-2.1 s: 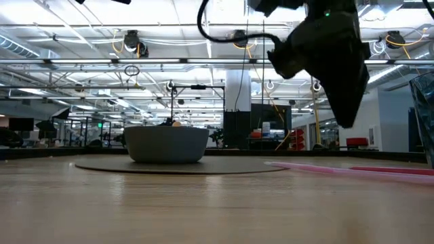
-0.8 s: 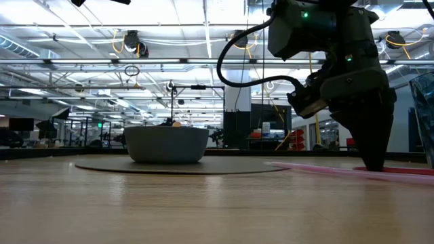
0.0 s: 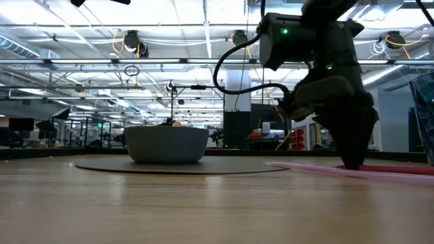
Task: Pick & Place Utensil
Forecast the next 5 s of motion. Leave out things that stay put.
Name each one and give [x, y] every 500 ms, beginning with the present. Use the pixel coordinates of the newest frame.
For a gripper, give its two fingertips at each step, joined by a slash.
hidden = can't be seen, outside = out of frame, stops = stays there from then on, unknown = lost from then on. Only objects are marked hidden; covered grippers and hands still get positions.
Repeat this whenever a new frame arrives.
red-handled fork: [403, 170] [350, 162] [295, 157] [288, 157] [282, 157] stops
robot's left gripper: [130, 2]/outside [130, 2]/outside [130, 2]/outside [130, 2]/outside [130, 2]/outside [130, 2]/outside [131, 3]/outside [136, 9]/[140, 1] [139, 12]/[143, 5] stops
robot's right gripper: [344, 174]/[347, 174] [285, 158]/[290, 159] [254, 147]/[259, 149] [245, 141]/[255, 146] [263, 150]/[274, 154] [252, 139]/[262, 143] [243, 94]/[250, 98] [264, 130]/[269, 130] [274, 146]/[282, 145] [277, 159]/[286, 158] [279, 165]/[284, 165]

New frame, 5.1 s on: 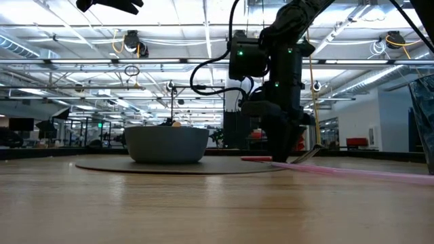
red-handled fork: [282, 157] [278, 158] [272, 145] [256, 99] [253, 58] [248, 48] [237, 15] [236, 11] [233, 7] stops
robot's left gripper: [139, 12]/[143, 5] [139, 12]/[143, 5] [139, 12]/[143, 5] [142, 7]/outside [146, 1]/outside outside outside outside outside outside outside
robot's right gripper: [279, 165]/[283, 165] [280, 165]/[281, 165] [276, 150]/[277, 150] [254, 93]/[255, 94] [253, 61]/[254, 62] [248, 55]/[249, 56] [223, 7]/[223, 9] [220, 1]/[220, 2] outside stops

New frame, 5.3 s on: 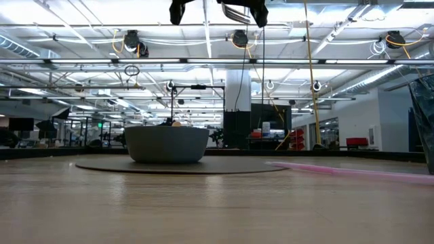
red-handled fork: [232, 8] [230, 12] [219, 16] [193, 36] [169, 71] [158, 95] [159, 101] [160, 107] [163, 113] [169, 119] [168, 126]
robot's left gripper: outside outside outside [196, 43]/[197, 39] [173, 74]/[175, 71] [164, 99]/[167, 96] [163, 114]/[165, 111] [165, 114]/[167, 111] [168, 110]/[169, 107] [176, 120]/[178, 117] [173, 132]/[178, 126]
robot's right gripper: outside outside/[221, 8] [223, 10]/[230, 29] [235, 29]/[243, 47] [236, 29]/[244, 48] [235, 29]/[244, 48] [235, 30]/[244, 49] [235, 32]/[244, 50] [230, 37]/[239, 58] [232, 49]/[242, 70] [233, 50]/[242, 70]

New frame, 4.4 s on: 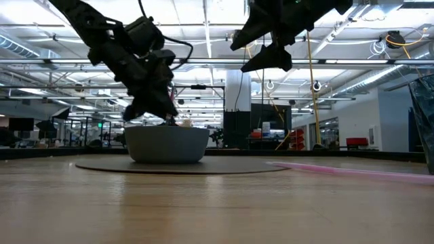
red-handled fork: [170, 117] [169, 125] [167, 132] stops
robot's left gripper: [172, 119]/[174, 116] [173, 132]/[177, 126] [174, 131]/[178, 125] [164, 140]/[175, 127] [154, 127]/[167, 111] [139, 86]/[148, 69] [148, 28]/[148, 2] [149, 23]/outside [149, 24]/outside stops
robot's right gripper: [232, 49]/[242, 70] [233, 50]/[242, 70] [233, 50]/[242, 70] [233, 50]/[242, 70] [233, 50]/[242, 70] [233, 47]/[242, 69] [258, 11]/[259, 39] [347, 21]/[344, 47] [413, 45]/[410, 63] [424, 59]/[422, 74] outside

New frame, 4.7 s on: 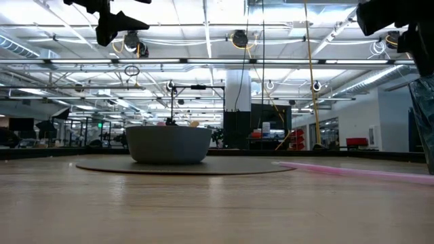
blue textured glass: [433, 123] [433, 123] [433, 123] [433, 122] [433, 121] [430, 106] [401, 70] [341, 48] [284, 57] [260, 88] [247, 105]
robot's right gripper: outside/[428, 76] outside outside outside outside outside [406, 63]/[406, 64] [347, 49]/[347, 49] [287, 53]/[287, 53] [267, 83]/[267, 84] [260, 99]/[260, 99]

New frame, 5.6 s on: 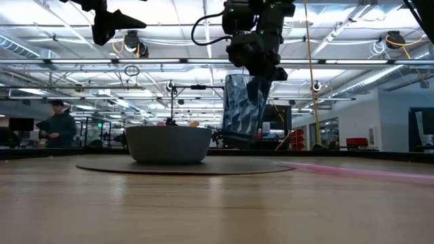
blue textured glass: [245, 108] [250, 117] [256, 125] [254, 127] [250, 125] [246, 124] [242, 126] [240, 127] [237, 129] stops
grey bowl: [169, 144] [169, 144] [169, 144] [165, 144] [159, 144] stops
round placemat: [186, 165] [186, 165] [186, 165] [181, 165] [173, 165] [172, 165] stops
robot's left gripper: [146, 24]/outside [146, 24]/outside [146, 26]/[147, 2] [145, 28]/[147, 3] [144, 32]/[146, 8] [144, 33]/[146, 10] [142, 36]/[145, 14] stops
robot's right gripper: [255, 98]/[256, 99] [264, 112]/[264, 112] [262, 111]/[262, 111] [266, 120]/[266, 120] [260, 119]/[261, 119] [252, 110]/[252, 110] [254, 120]/[255, 120] [249, 118]/[254, 122] [244, 114]/[250, 120] [240, 94]/[248, 103] [250, 41]/[256, 52]

